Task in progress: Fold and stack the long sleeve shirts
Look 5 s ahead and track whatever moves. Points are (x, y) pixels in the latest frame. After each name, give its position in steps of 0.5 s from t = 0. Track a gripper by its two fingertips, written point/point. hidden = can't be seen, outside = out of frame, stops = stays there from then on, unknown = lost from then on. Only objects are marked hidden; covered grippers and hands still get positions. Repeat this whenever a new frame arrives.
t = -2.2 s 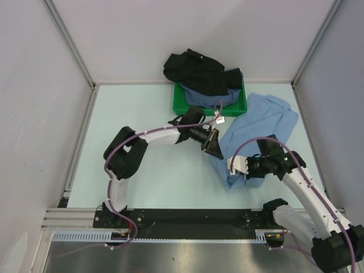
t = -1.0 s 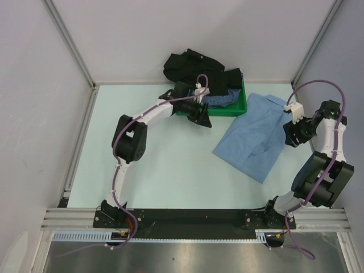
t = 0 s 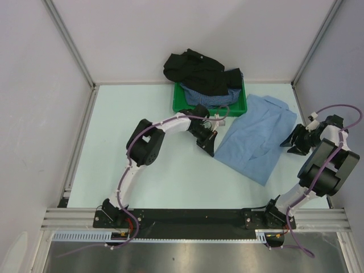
light blue long sleeve shirt: (257, 138) (255, 139) (255, 139) (255, 139) (255, 139) (256, 139) (254, 142) (239, 156) (225, 169) (214, 168) (210, 166)
robot's left gripper: (213, 157)/(213, 157) (208, 174)/(208, 174) (214, 133)/(218, 138) (218, 142)/(223, 147) (209, 157)/(215, 160) (209, 162)/(215, 162) (212, 160)/(212, 160) (195, 171)/(195, 171) (177, 195)/(177, 195) (168, 175)/(172, 175) (160, 174)/(167, 173)
robot's right gripper: (281, 145)/(287, 150) (280, 152)/(287, 154) (263, 156)/(271, 156) (274, 152)/(284, 157) (276, 155)/(281, 158) (275, 158)/(275, 158) (271, 162)/(271, 162) (262, 174)/(270, 174) (260, 160)/(267, 163) (242, 152)/(242, 152) (219, 143)/(219, 143)

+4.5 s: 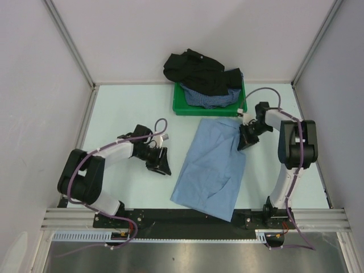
robot's left gripper: (166, 174)/(171, 174) (160, 173)/(167, 172) (170, 162)/(174, 166) (185, 162)/(186, 170) (186, 163)/(188, 171) (186, 167)/(187, 169) (187, 166)/(187, 166) (186, 162)/(187, 167) stops
robot's right gripper: (239, 150)/(239, 150) (219, 142)/(219, 142) (239, 141)/(244, 138) (223, 166)/(227, 164) (220, 169)/(224, 169) (224, 172)/(225, 172) (229, 168)/(229, 168) (224, 169)/(227, 168) (225, 172)/(227, 171) (226, 172)/(226, 172) (227, 169)/(227, 169)

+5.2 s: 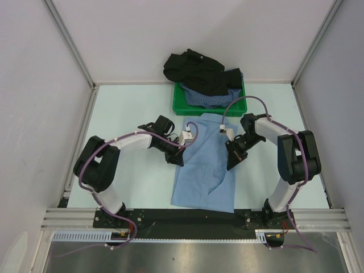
robot's left gripper: (184, 165)/(184, 165) (182, 160)/(182, 160) (182, 157)/(182, 157) (182, 155)/(182, 156) (182, 155)/(185, 160) (185, 187)/(189, 186) (188, 187)/(189, 191) (190, 194)/(194, 193) (186, 180)/(189, 183) (182, 170)/(187, 171) (180, 168)/(185, 169)
robot's right gripper: (228, 169)/(228, 169) (231, 160)/(231, 160) (232, 155)/(232, 155) (232, 154)/(237, 153) (208, 167)/(210, 166) (203, 179)/(206, 180) (205, 174)/(207, 174) (213, 196)/(214, 197) (215, 187)/(216, 187) (225, 172)/(229, 174) (231, 172)/(235, 174)

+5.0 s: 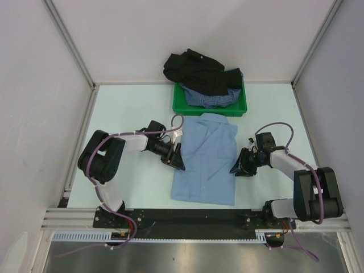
robot's left gripper: (180, 168)/(185, 169) (180, 167)/(185, 168) (182, 164)/(186, 167) (183, 176)/(186, 176) (183, 198)/(187, 197) (182, 172)/(185, 175) (189, 194)/(187, 205) (200, 199)/(198, 208) (197, 204)/(197, 204) (199, 194)/(199, 194) (203, 160)/(203, 160)
robot's right gripper: (231, 172)/(235, 174) (232, 173)/(232, 173) (237, 175)/(237, 175) (231, 160)/(236, 163) (217, 194)/(220, 197) (215, 177)/(217, 178) (205, 161)/(206, 162) (206, 165)/(206, 166) (202, 170)/(203, 171) (202, 180)/(204, 180) (220, 136)/(226, 138)

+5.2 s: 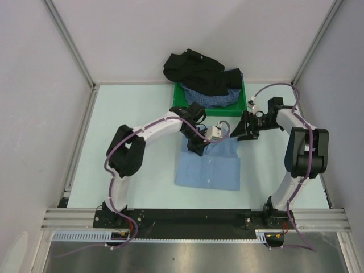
robot's left gripper: (203, 156)/(203, 156) (200, 142)/(201, 148) (183, 139)/(185, 144) (190, 151)/(192, 157) (189, 157)/(191, 162) (189, 157)/(190, 162) (189, 157)/(190, 162) (189, 157)/(190, 162) (189, 157)/(190, 162) (180, 148)/(183, 153) (173, 156)/(177, 158)
robot's right gripper: (230, 136)/(237, 139) (233, 147)/(240, 149) (235, 145)/(239, 145) (236, 137)/(239, 138) (238, 131)/(242, 133) (234, 141)/(236, 141) (234, 132)/(239, 133) (228, 140)/(231, 140) (228, 128)/(234, 126) (234, 138)/(240, 139) (234, 153)/(239, 155)

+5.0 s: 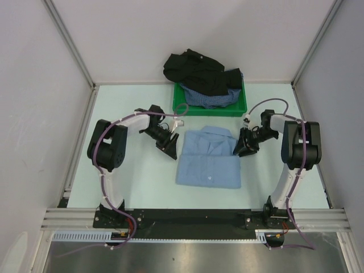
light blue long sleeve shirt: (209, 159) (209, 159) (209, 159) (209, 157) (211, 152) (214, 144) (214, 141) (215, 139) (215, 139) (214, 139) (211, 146)
robot's left gripper: (173, 156)/(177, 158) (177, 152)/(181, 154) (181, 156)/(184, 158) (184, 159)/(184, 159) (186, 141)/(186, 141) (192, 124)/(192, 124) (194, 118)/(194, 118) (190, 118)/(193, 120) (176, 131)/(183, 134) (183, 147)/(188, 148) (183, 164)/(183, 164)
robot's right gripper: (234, 153)/(239, 155) (235, 149)/(241, 151) (234, 154)/(236, 155) (235, 155)/(235, 155) (237, 144)/(237, 144) (242, 129)/(242, 129) (242, 124)/(242, 124) (240, 123)/(241, 123) (243, 126)/(251, 127) (235, 149)/(239, 151) (232, 161)/(232, 161)

